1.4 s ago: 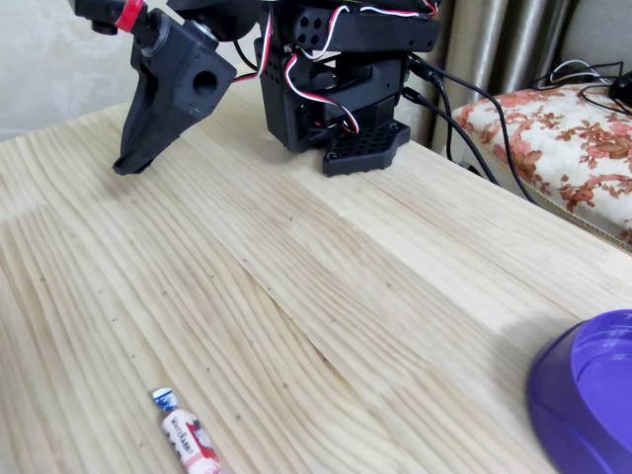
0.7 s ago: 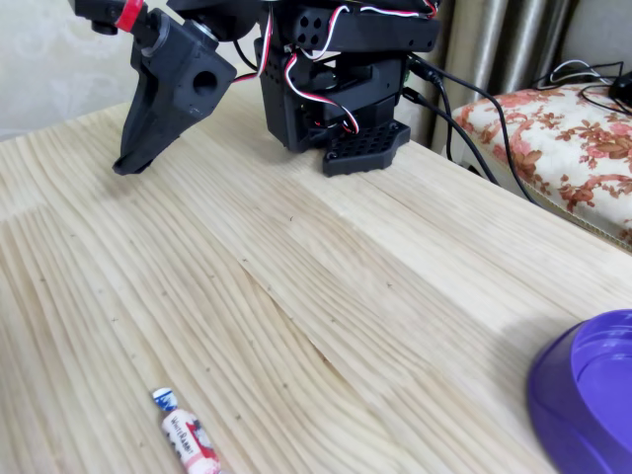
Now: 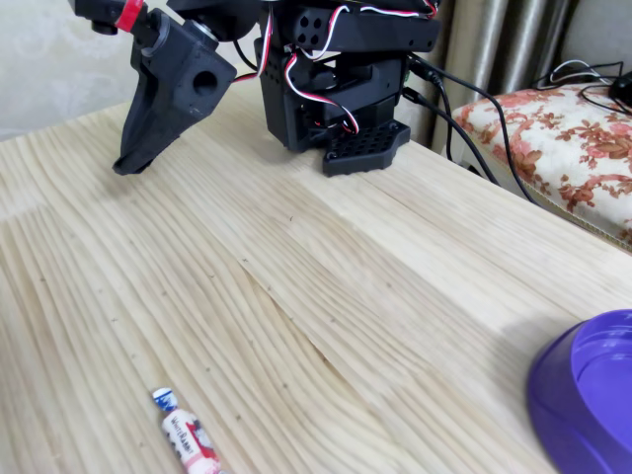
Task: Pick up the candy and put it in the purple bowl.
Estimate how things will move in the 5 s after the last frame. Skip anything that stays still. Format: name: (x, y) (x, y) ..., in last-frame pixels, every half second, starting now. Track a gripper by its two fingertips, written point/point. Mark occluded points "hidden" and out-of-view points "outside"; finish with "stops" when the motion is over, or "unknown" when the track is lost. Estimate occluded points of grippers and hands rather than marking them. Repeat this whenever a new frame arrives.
black robot gripper: (116, 167)/(121, 173) (116, 167)/(121, 173) (116, 167)/(121, 173) (116, 167)/(121, 173) (116, 167)/(122, 173) (111, 160)/(117, 166) (103, 150)/(109, 155) (94, 148)/(100, 154) (82, 185)/(90, 196) (71, 221)/(81, 238) (130, 331)/(158, 344)

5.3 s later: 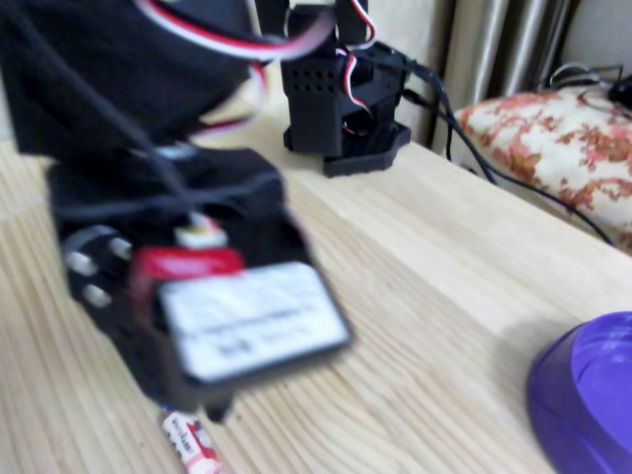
White Rabbit wrapped candy: (191, 442) hidden hidden hidden hidden hidden (229, 289) (324, 167) (466, 95) (584, 219) (630, 287)
black robot gripper: (175, 409)/(217, 417) (171, 422)/(218, 425) (167, 435)/(219, 434) (168, 443)/(216, 437) (170, 450)/(212, 440) (172, 445)/(212, 436) (191, 347)/(236, 350) (292, 181)/(338, 185) (380, 78)/(425, 77) outside outside

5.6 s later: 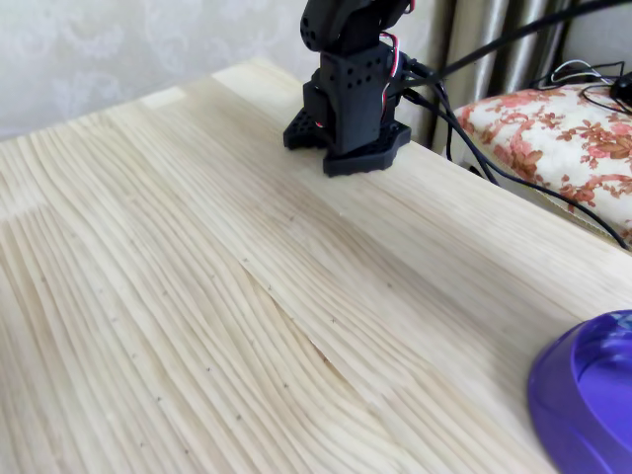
White Rabbit wrapped candy: (629, 323) (628, 354) (627, 385) (627, 397) stops
black robot gripper: outside outside outside outside outside outside (205, 182)/(217, 192) (137, 138)/(147, 149) (68, 95)/(77, 105) (67, 106)/(76, 116) (83, 132)/(91, 141)

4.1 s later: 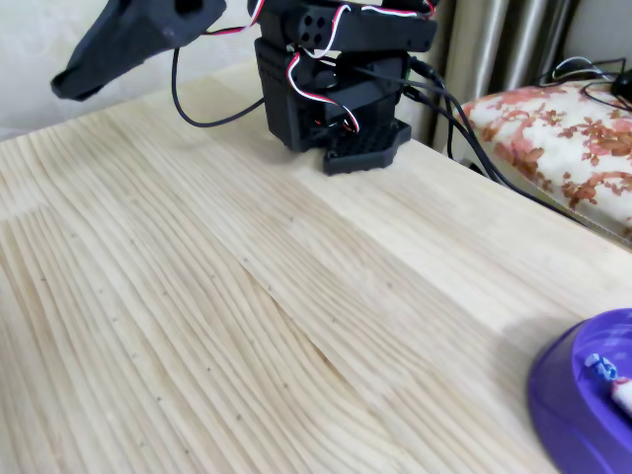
black robot gripper: (54, 86)/(63, 97) (70, 112)/(79, 121) (87, 137)/(94, 145) (103, 163)/(110, 170) stops

